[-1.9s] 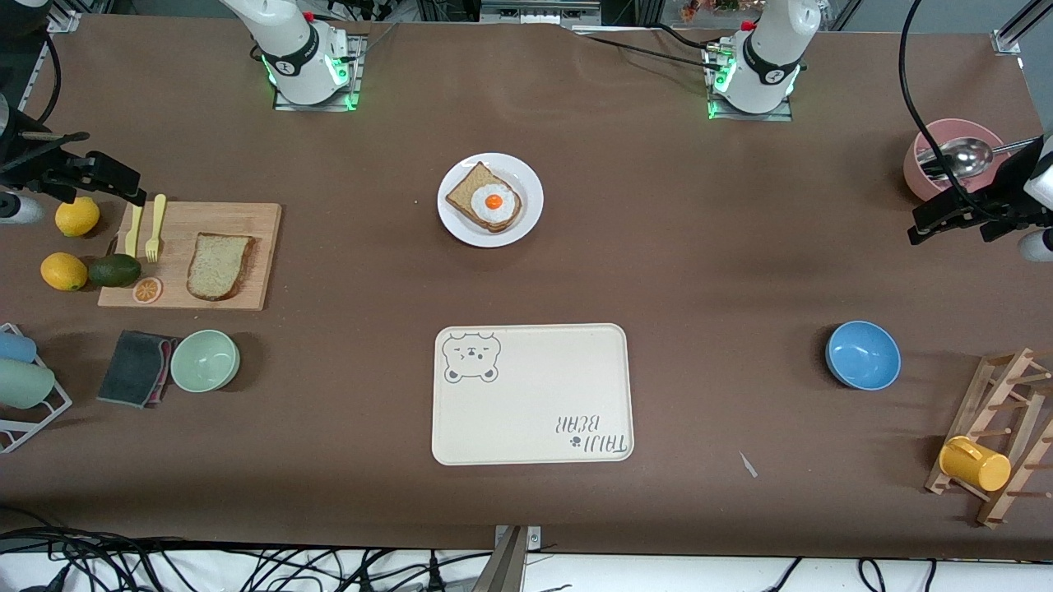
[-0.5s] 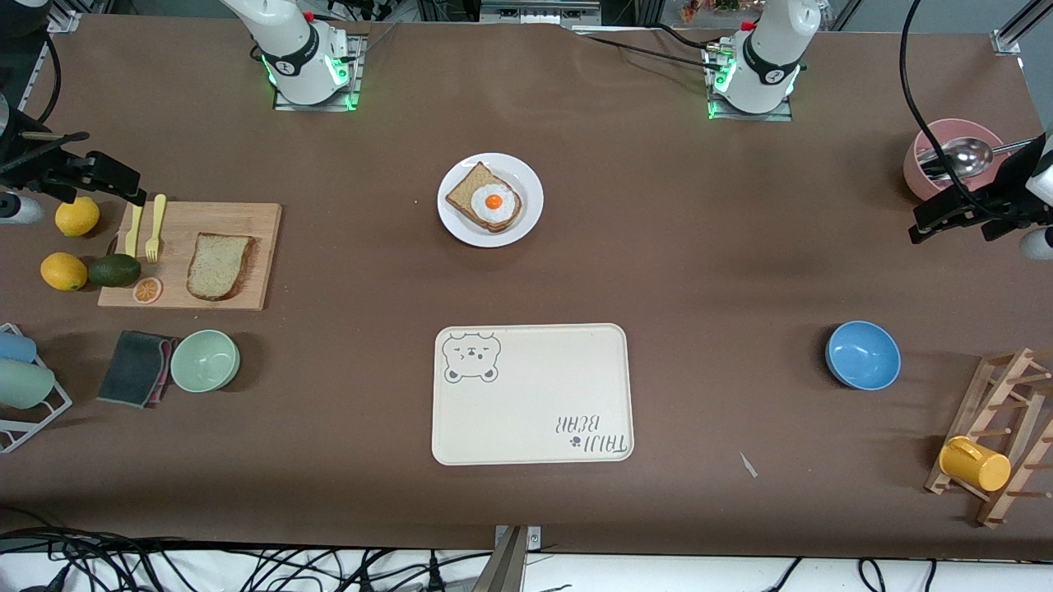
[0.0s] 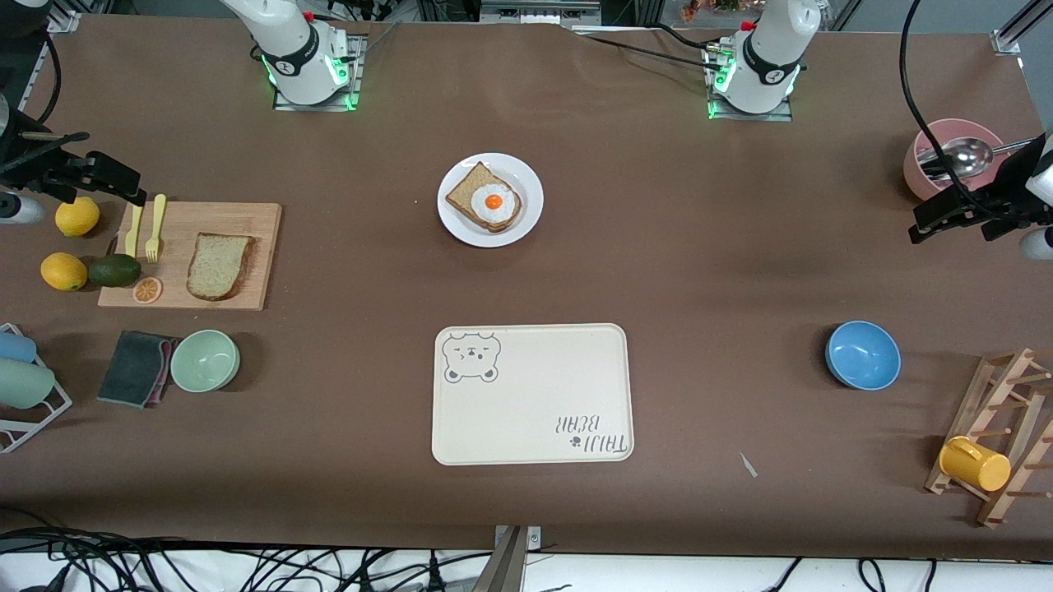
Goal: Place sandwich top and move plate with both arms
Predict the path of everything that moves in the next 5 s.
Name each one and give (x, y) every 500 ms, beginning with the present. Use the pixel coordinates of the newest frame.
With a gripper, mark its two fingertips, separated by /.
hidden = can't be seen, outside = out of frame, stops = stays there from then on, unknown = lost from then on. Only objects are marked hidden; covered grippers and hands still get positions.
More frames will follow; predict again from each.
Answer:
robot's right gripper: (77, 198)/(141, 200) (80, 198)/(144, 201) (86, 201)/(149, 204) (109, 219)/(169, 222) (146, 262)/(198, 266) (188, 269)/(231, 276) (210, 267)/(244, 273) (210, 266)/(241, 271) (211, 266)/(242, 271) (217, 268)/(242, 271) (228, 270)/(237, 271)

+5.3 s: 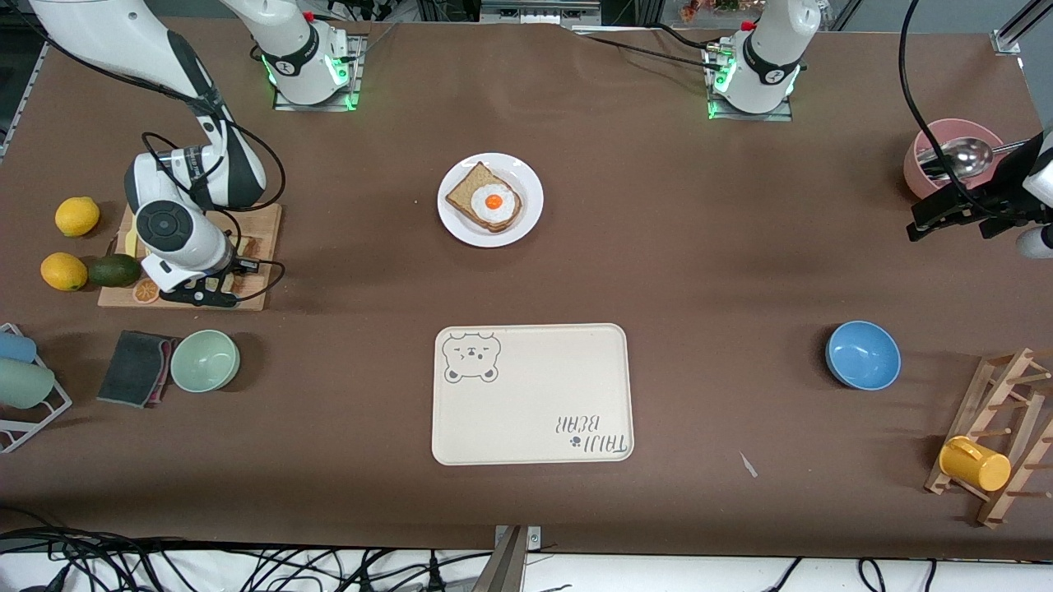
plain bread slice: (219, 265) hidden hidden hidden hidden (479, 203) (490, 198) (485, 189) hidden hidden (485, 189)
robot's right gripper: (229, 270)/(235, 271) (225, 272)/(229, 272) (230, 268)/(235, 268) (309, 253)/(313, 253) (409, 217)/(413, 218) (497, 201)/(501, 202) (511, 202)/(514, 203) (501, 192)/(507, 193) (490, 196)/(525, 205) (422, 230)/(471, 236) (315, 278)/(368, 275)

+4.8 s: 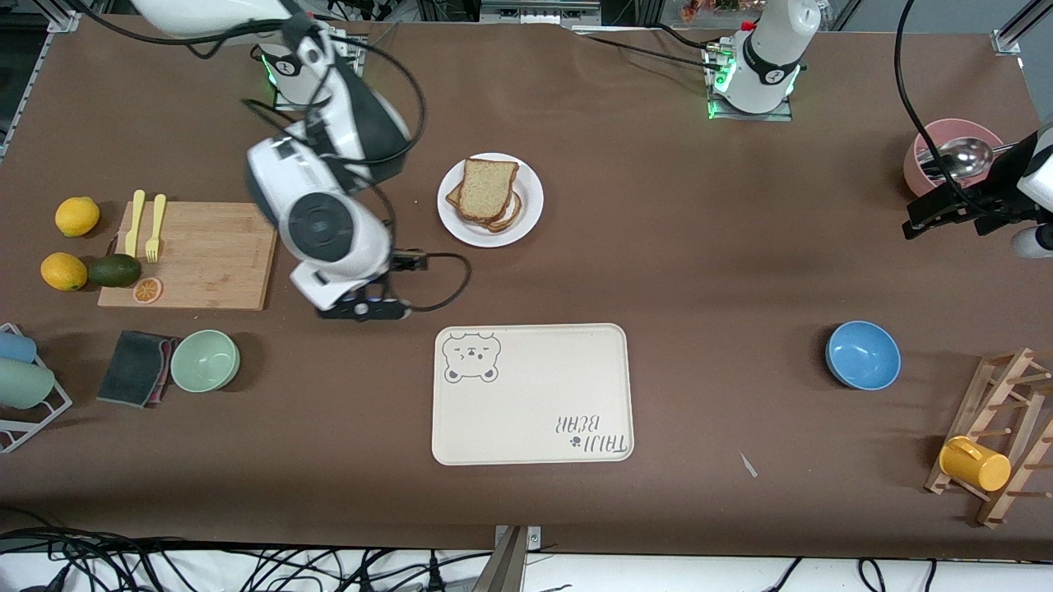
robot's left gripper: (907, 231)/(975, 228) (902, 241)/(968, 234) (892, 277)/(957, 270) (860, 288)/(917, 282) (807, 292)/(852, 288) (746, 300)/(783, 297) (686, 277)/(714, 283) (613, 263)/(639, 269) (579, 238)/(600, 247) (542, 203)/(566, 215) (531, 193)/(553, 206)
robot's right gripper: (359, 263)/(411, 265) (231, 288)/(284, 278) (157, 241)/(215, 235) (94, 212)/(156, 211) (78, 195)/(141, 196) (79, 188)/(142, 188) stops

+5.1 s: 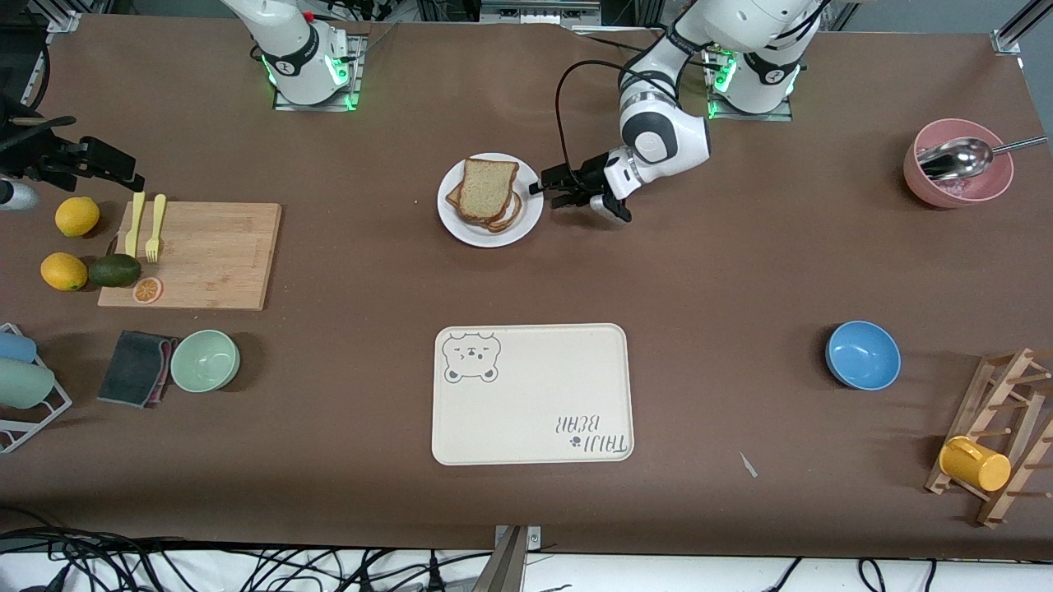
plain bread slice: (485, 189) (485, 189) (484, 189) (482, 189) (481, 193) (486, 208) (489, 227) (490, 258) (503, 316) (520, 372) (519, 388)
white round plate: (490, 199) (490, 199) (489, 199) (487, 201) (486, 203) (491, 217) (496, 237) (497, 269) (511, 327) (530, 383) (529, 398)
toast with fried egg: (485, 199) (485, 199) (484, 199) (482, 199) (481, 203) (486, 217) (491, 237) (492, 268) (505, 326) (523, 381) (522, 396)
robot's left gripper: (530, 192)/(551, 205) (525, 191)/(540, 199) (522, 190)/(533, 195) (527, 195)/(529, 196) (526, 196)/(527, 197) (532, 209)/(533, 209) (536, 224)/(537, 225) (538, 252)/(539, 252) (550, 307)/(551, 307) (568, 360)/(569, 360) (562, 368)/(563, 368)

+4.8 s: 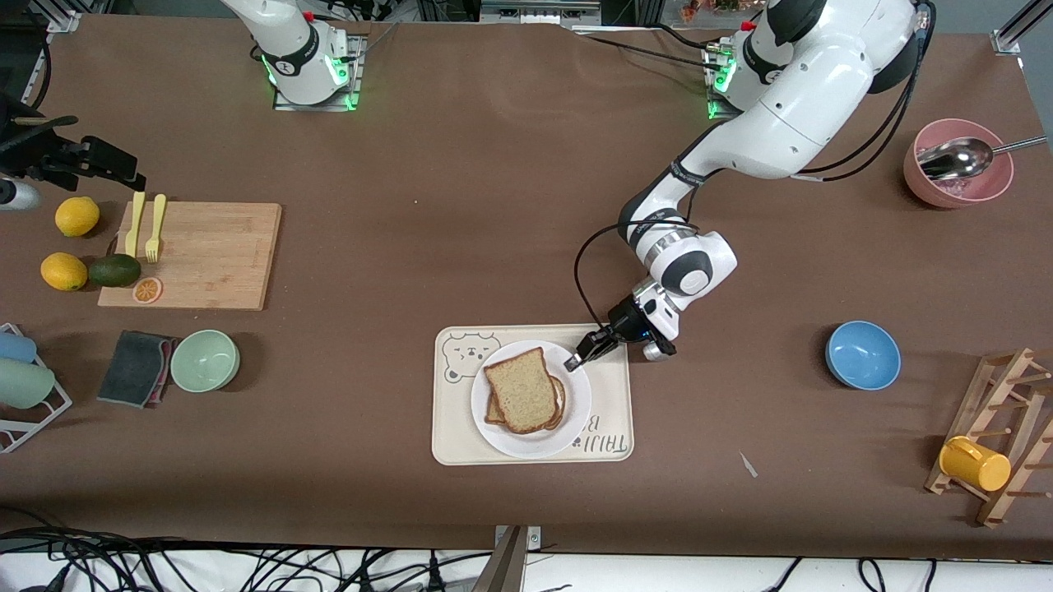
robot's left gripper: (566, 369)/(567, 369) (566, 371)/(573, 371) (576, 375)/(596, 373) (587, 373)/(608, 367) (601, 375)/(624, 367) (628, 389)/(651, 379) (650, 407)/(672, 395) (692, 429)/(714, 418) (745, 423)/(773, 416) (804, 381)/(843, 380) (877, 322)/(933, 322)

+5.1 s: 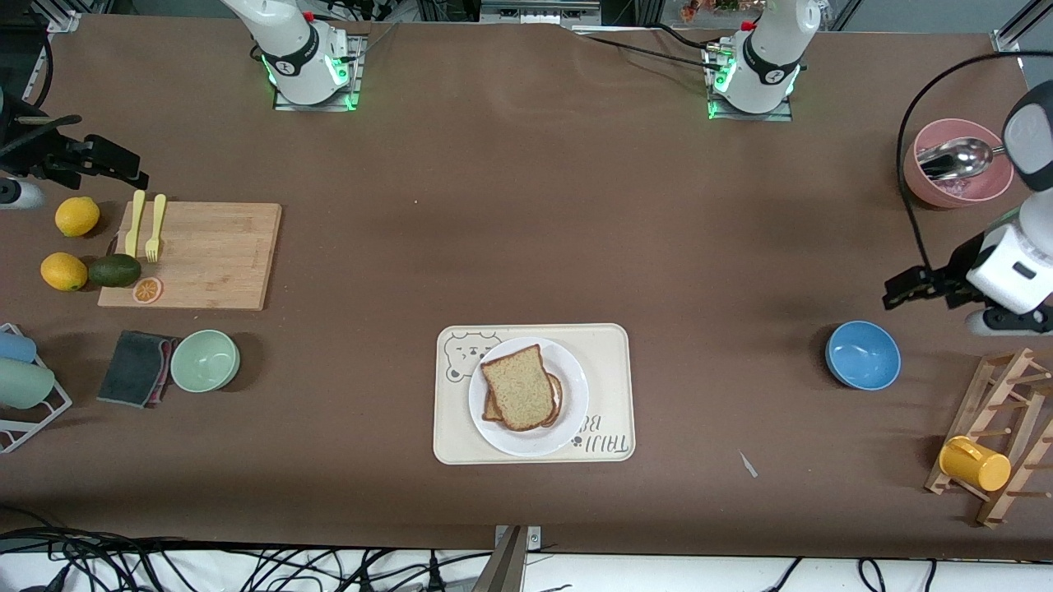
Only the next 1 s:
robot's left gripper: (887, 305)/(945, 305) (929, 255)/(996, 252) (941, 219)/(1013, 216)

